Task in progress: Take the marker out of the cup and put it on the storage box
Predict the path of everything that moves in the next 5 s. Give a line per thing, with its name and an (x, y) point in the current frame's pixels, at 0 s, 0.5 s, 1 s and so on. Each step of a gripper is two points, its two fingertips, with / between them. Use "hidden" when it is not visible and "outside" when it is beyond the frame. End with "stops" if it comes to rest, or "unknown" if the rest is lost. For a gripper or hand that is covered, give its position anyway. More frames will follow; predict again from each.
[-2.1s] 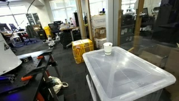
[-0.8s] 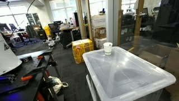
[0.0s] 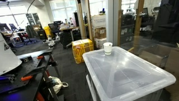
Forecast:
gripper: outside/(80, 3) (90, 7)/(84, 10) (94, 10)/(89, 11) (97, 13)/(95, 13) (101, 13)/(101, 12) (111, 7)/(112, 8) (113, 7)/(114, 9) (112, 7)/(115, 7) (106, 15)/(111, 13) (104, 23)/(109, 19) (105, 28)/(108, 25)

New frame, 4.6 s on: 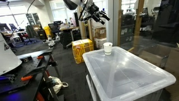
gripper: (104, 24)/(109, 20) (104, 29)/(108, 26) (104, 31)/(105, 29) (103, 35)/(104, 33) (103, 38)/(104, 36) (105, 41)/(105, 39) (105, 42)/(105, 41) (106, 43)/(106, 41) (107, 44)/(107, 42) (108, 45)/(108, 43) (109, 46)/(109, 44)

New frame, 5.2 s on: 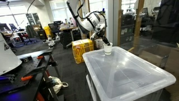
black and white marker: (108, 49) (109, 49) (109, 48) (110, 47) (110, 43) (110, 39) (112, 32) (117, 32) (119, 35) (120, 38) (118, 39)
gripper: (109, 46)/(109, 44) (109, 46)/(109, 45) (110, 45)/(110, 45) (110, 44)/(110, 43) (110, 41)/(109, 41) (110, 36)/(110, 36) (112, 29)/(112, 29) (116, 29)/(117, 28) (119, 33)/(121, 32) (120, 36)/(121, 35) (119, 37)/(120, 35)

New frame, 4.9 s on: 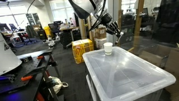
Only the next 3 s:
black and white marker: (119, 38) (117, 39) (116, 41) (113, 44) (111, 51) (108, 58) (110, 56)
gripper: (119, 37)/(120, 35) (118, 37)/(119, 36) (116, 40)/(116, 38) (114, 42)/(114, 41) (110, 46)/(110, 45) (107, 48)/(107, 46) (109, 48)/(109, 43)

